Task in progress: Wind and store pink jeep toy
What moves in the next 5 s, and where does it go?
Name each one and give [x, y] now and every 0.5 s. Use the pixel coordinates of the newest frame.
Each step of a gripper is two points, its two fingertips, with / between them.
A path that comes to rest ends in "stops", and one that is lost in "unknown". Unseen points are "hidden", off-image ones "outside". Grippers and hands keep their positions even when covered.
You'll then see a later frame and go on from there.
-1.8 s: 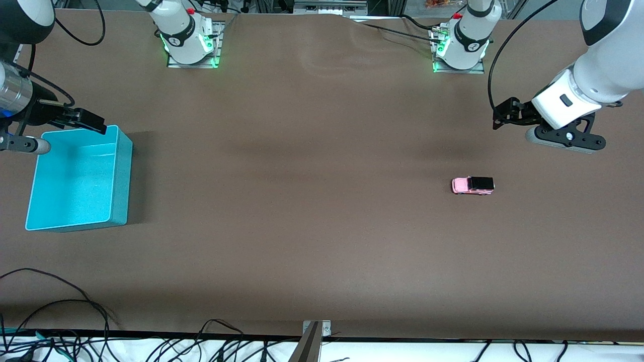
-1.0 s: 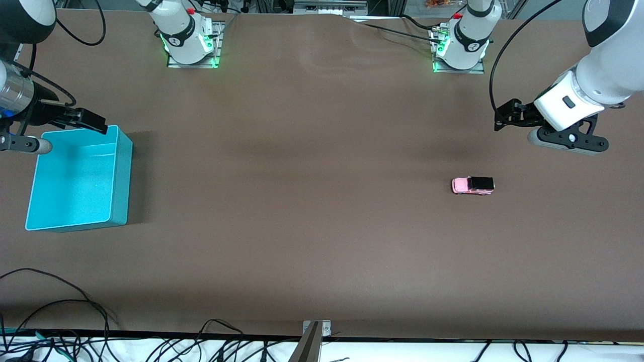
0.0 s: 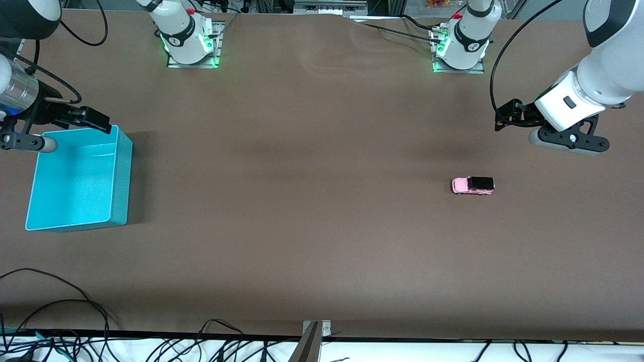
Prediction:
robot's left gripper: [499, 127]/[535, 134] [499, 127]/[535, 134] [499, 127]/[535, 134] [499, 127]/[535, 134] [499, 126]/[535, 135] [499, 123]/[530, 144] [501, 135]/[523, 163] [492, 153]/[502, 184] [484, 166]/[486, 194] [479, 174]/[480, 199] [477, 179]/[477, 195]

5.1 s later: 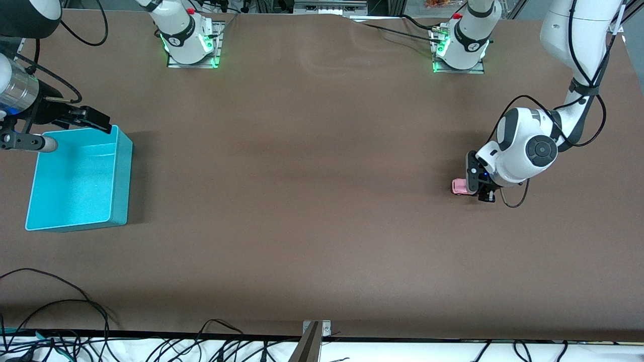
pink toy jeep: [473, 186] [480, 187] [510, 185] [534, 185] [541, 185] [534, 185] [494, 183] [423, 181] [352, 179] [247, 174] [149, 167]
robot's left gripper: [477, 180]/[477, 194] [483, 181]/[484, 194] [515, 180]/[516, 193] [539, 179]/[541, 192] [549, 178]/[551, 191] [563, 168]/[566, 195] [573, 157]/[580, 184] [558, 145]/[570, 174] [537, 132]/[558, 160] [514, 127]/[542, 153] [512, 134]/[550, 147]

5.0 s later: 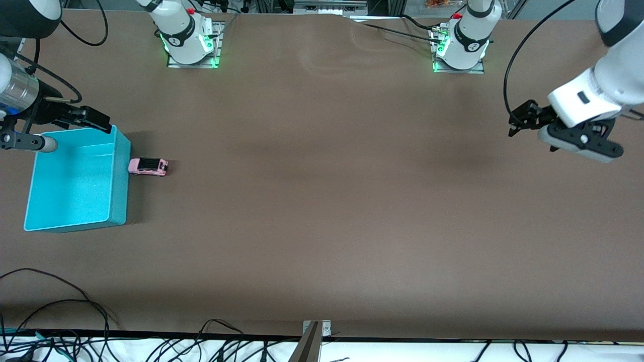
robot's left gripper: [513, 133]/[550, 147] [524, 106]/[565, 115] [532, 105]/[573, 112] [540, 119]/[581, 124] stops
robot's right gripper: [70, 125]/[108, 129] [70, 125]/[108, 129] [70, 125]/[108, 129] [71, 126]/[109, 129] [71, 126]/[109, 130] [74, 136]/[111, 140] [104, 159]/[136, 162] [131, 167]/[159, 170] [137, 164]/[163, 168] [141, 157]/[160, 171] [147, 159]/[158, 179]

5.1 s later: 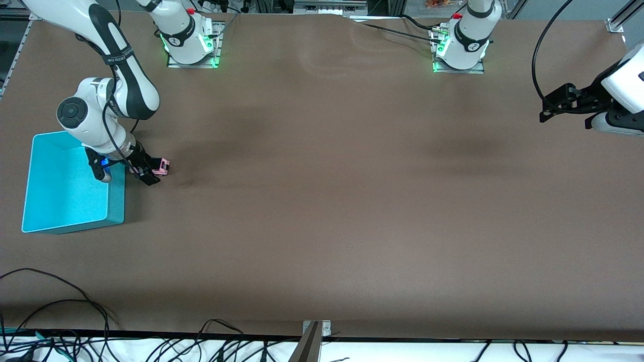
pink toy jeep: [150, 166] [150, 166] [150, 167] [149, 169] [141, 167] [122, 161] [91, 154] [74, 151] [77, 159] [78, 166] [78, 167]
robot's right gripper: [148, 159]/[157, 180] [149, 155]/[153, 178] [151, 155]/[155, 177] [152, 163]/[153, 176] [142, 160]/[144, 173] [126, 153]/[134, 164] [77, 146]/[91, 153] [68, 146]/[84, 149] [70, 155]/[87, 157] [72, 162]/[91, 166] [63, 153]/[93, 161]

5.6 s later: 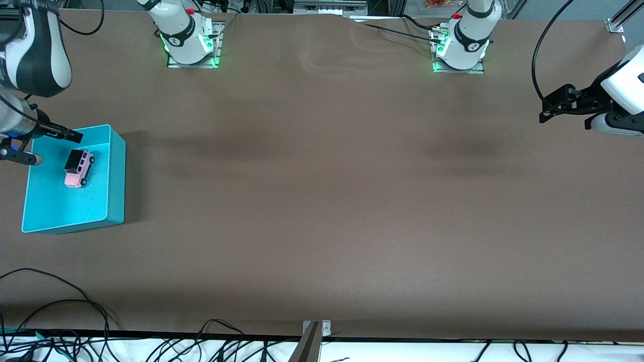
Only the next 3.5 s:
robot's right gripper: [42, 128]/[77, 138] [41, 120]/[74, 131] [47, 122]/[81, 131] [66, 128]/[98, 132] [62, 129]/[99, 128] [64, 129]/[102, 129] [59, 128]/[97, 128] [59, 126]/[97, 126]

